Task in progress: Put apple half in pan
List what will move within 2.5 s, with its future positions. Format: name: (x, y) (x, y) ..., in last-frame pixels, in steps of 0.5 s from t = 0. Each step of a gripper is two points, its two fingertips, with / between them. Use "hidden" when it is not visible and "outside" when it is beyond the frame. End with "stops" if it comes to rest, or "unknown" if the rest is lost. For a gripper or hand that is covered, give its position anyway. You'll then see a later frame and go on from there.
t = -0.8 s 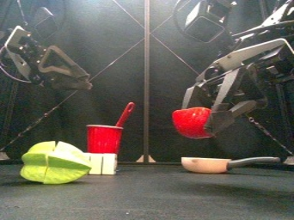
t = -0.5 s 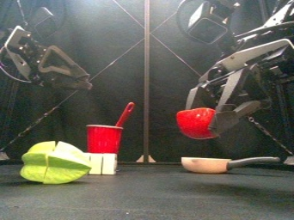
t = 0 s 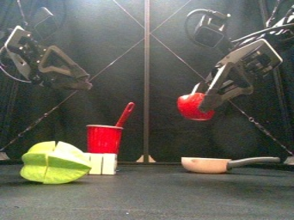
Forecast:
red apple half: (196, 107) (198, 113) (197, 126) (197, 133) hidden hidden
robot's right gripper: (203, 99)/(186, 108) (197, 103)/(194, 113) (194, 117)/(195, 126) (193, 126)/(196, 134) stops

